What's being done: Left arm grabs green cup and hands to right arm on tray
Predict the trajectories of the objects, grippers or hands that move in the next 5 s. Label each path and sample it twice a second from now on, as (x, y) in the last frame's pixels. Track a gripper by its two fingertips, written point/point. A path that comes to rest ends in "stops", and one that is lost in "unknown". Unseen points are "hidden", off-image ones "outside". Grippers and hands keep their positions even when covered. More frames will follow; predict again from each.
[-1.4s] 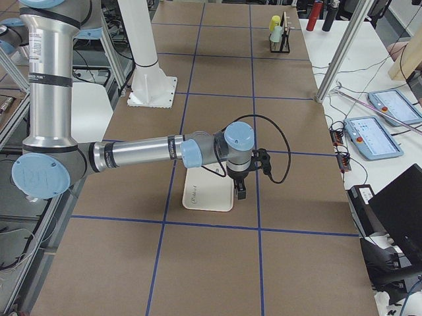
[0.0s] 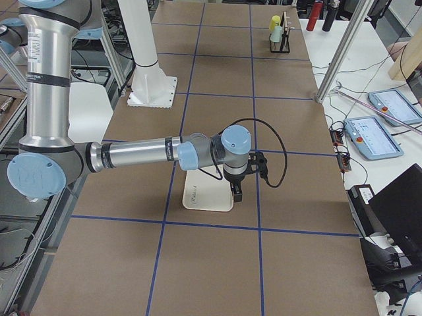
robot's left gripper: outside/(231, 2) (243, 5)/(241, 10) (255, 15)/(253, 22) (261, 22)/(260, 29) (264, 25)/(264, 32) (270, 29)/(269, 35) (270, 29)/(270, 35) (271, 29)/(271, 36) (274, 28)/(274, 36) stops
robot's right gripper: (231, 177)/(236, 198) (230, 175)/(235, 196) (229, 168)/(233, 189) (229, 166)/(234, 187) (229, 164)/(235, 184) stops

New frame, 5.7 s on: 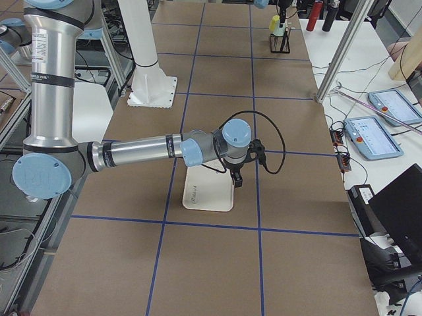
light green cup: (280, 28) (269, 31) (259, 34) (249, 37) (246, 39) (244, 41) (242, 37) (239, 25) (238, 16) (236, 12) (233, 11)
robot's left gripper: (278, 22)/(279, 28) (273, 14)/(273, 19) (262, 11)/(263, 16) (248, 29)/(252, 33) (239, 43)/(244, 43) (239, 42)/(246, 39) (238, 37)/(246, 31) (235, 27)/(243, 19) (232, 18)/(241, 7) (230, 14)/(239, 4) (228, 14)/(237, 4)
robot's right gripper: (229, 162)/(235, 183) (230, 162)/(235, 182) (233, 158)/(238, 177) (239, 142)/(243, 161) (246, 113)/(247, 131) (243, 91)/(241, 110) (241, 74)/(239, 93) (239, 55)/(236, 76) (230, 42)/(226, 61) (225, 30)/(220, 48) (225, 22)/(220, 39)

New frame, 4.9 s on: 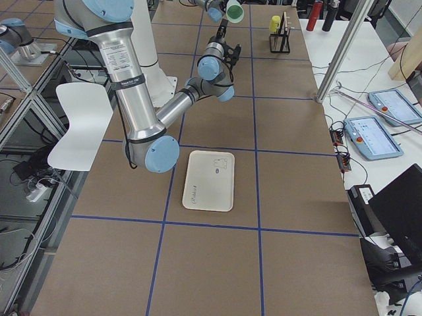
light green cup: (234, 11) (231, 11) (229, 11) (227, 12) (225, 14) (224, 15) (224, 16) (222, 17) (219, 16) (219, 20) (220, 39)
robot's left gripper: (229, 14)/(238, 4) (226, 13)/(236, 4) (222, 14)/(232, 5) (220, 15)/(230, 6) (219, 17)/(229, 8) (219, 19)/(229, 9) (219, 20)/(229, 10) (218, 21)/(228, 12) (216, 22)/(229, 8) (216, 21)/(229, 7) (223, 22)/(234, 7)
robot's right gripper: (225, 23)/(219, 41) (225, 20)/(220, 37) (224, 19)/(218, 36) (223, 19)/(217, 35) (221, 18)/(216, 33) (219, 19)/(215, 30) (219, 19)/(216, 28) (217, 22)/(217, 25) (216, 23)/(216, 24) (217, 25)/(216, 25) (216, 42)/(216, 43)

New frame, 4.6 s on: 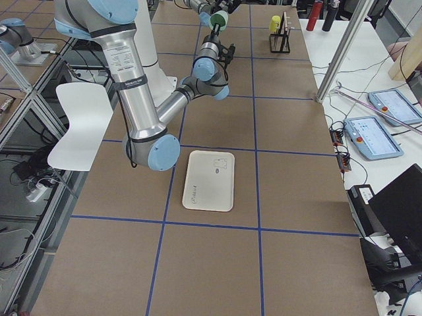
light green cup: (219, 20) (220, 44) (221, 66) hidden hidden hidden hidden hidden hidden hidden (210, 167)
robot's left gripper: (216, 21)/(229, 6) (225, 23)/(236, 8) (231, 30)/(241, 16) (235, 36)/(245, 25) (235, 40)/(245, 31) (236, 40)/(246, 32) (240, 37)/(250, 29) stops
robot's right gripper: (216, 26)/(216, 27) (216, 48)/(216, 48) (221, 82)/(221, 83) (233, 112)/(233, 113) (237, 131)/(237, 132) (239, 153)/(239, 154) (232, 171)/(232, 172) (221, 171)/(221, 172) (214, 169)/(214, 170) (210, 168)/(210, 169) (209, 171)/(209, 172)

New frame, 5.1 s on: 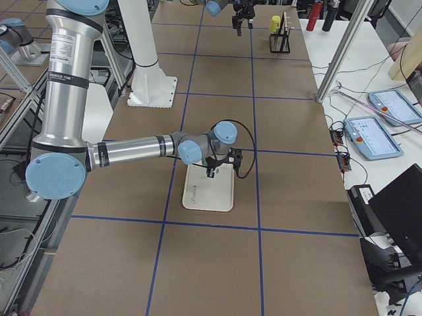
light green cup: (210, 167) (210, 170) (209, 173) stops
robot's left gripper: (240, 38)/(250, 31) (239, 38)/(249, 31) (239, 38)/(249, 32) (239, 38)/(249, 32) (239, 38)/(249, 32) (239, 38)/(249, 32) (239, 38)/(249, 32) (240, 38)/(250, 32) (243, 38)/(253, 33) (249, 35)/(255, 36) (252, 22)/(252, 27)
robot's right gripper: (208, 172)/(208, 172) (207, 175)/(207, 176) (207, 177)/(207, 177) (207, 177)/(207, 178) (207, 178)/(207, 179) (207, 179)/(207, 180) (208, 177)/(207, 183) (214, 169)/(212, 187) (225, 166)/(223, 186) (237, 160)/(236, 181) (240, 160)/(239, 181)

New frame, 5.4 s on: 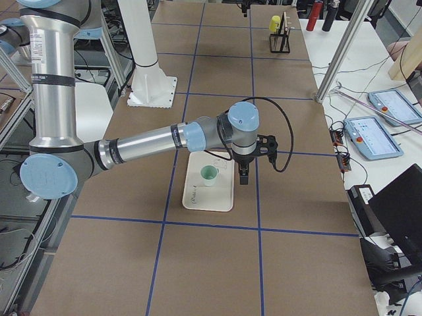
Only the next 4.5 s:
robot's left gripper: (248, 12)/(245, 20) (244, 2)/(240, 10) outside/(237, 4) outside/(235, 3) outside/(235, 2) outside/(235, 2) outside/(234, 2) outside stops
robot's right gripper: (243, 160)/(244, 181) (242, 165)/(245, 186) (239, 168)/(242, 189) (239, 169)/(243, 190) (240, 171)/(245, 191) (240, 174)/(244, 194) (238, 175)/(243, 196) (236, 176)/(240, 197) (232, 179)/(235, 200) (230, 180)/(232, 201)

